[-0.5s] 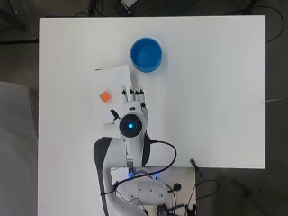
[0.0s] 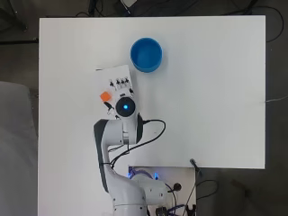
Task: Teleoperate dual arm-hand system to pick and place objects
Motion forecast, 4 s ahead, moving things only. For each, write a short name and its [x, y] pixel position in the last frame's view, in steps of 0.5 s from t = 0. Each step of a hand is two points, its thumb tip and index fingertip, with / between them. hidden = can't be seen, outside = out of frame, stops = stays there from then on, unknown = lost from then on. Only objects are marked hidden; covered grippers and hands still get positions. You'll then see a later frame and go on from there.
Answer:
orange cube: [105, 97] [107, 92] [108, 87] hidden hidden hidden hidden hidden [148, 49]
blue bowl: [146, 55] [146, 55] [146, 55] [146, 55] [146, 55] [146, 55] [149, 50] stops
white robot hand: [104, 102]/[111, 81] [105, 96]/[109, 79] [106, 90]/[107, 78] [109, 75]/[107, 67] [138, 43]/[139, 35] [143, 45]/[149, 43] [140, 21]/[143, 19] [124, 27]/[130, 26] [98, 111]/[108, 88]

